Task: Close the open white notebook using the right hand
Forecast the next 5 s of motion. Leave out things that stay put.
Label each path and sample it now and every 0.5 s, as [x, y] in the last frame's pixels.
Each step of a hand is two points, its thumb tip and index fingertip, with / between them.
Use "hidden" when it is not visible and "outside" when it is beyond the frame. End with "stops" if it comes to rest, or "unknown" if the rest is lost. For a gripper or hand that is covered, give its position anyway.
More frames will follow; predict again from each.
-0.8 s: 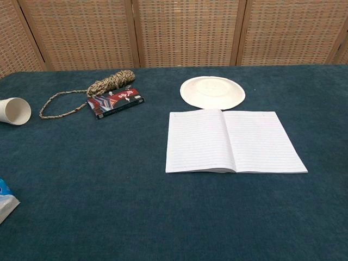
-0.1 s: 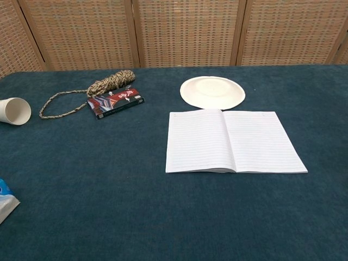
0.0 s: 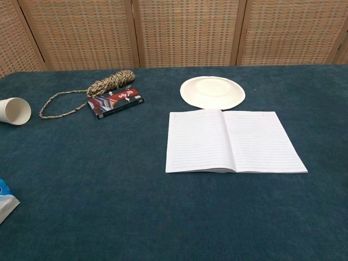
right robot hand: outside outside [297, 139]/[265, 73] [242, 148]/[216, 89] [199, 157]/[178, 104] [200, 163]/[179, 115] [201, 172]/[180, 123] [202, 173]/[181, 124] [204, 172]/[186, 124] [204, 173]/[184, 128] [203, 174]/[186, 130]

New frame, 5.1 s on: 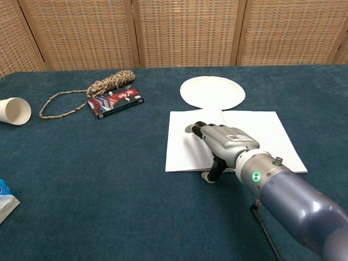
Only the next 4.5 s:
white notebook with yellow spine: [232, 141] [232, 140] [237, 130] [240, 128] [247, 118] [258, 115] [268, 119] [276, 131] stops
white paper plate: [213, 93] [213, 93] [215, 89] stops
right robot hand: [203, 174]/[186, 130] [203, 172]/[188, 124] [210, 147]/[199, 114] [217, 143]/[211, 107] [230, 129]/[227, 94] [252, 121]/[249, 86] [269, 127]/[272, 83] [303, 124]/[303, 79] [326, 141]/[309, 85] outside

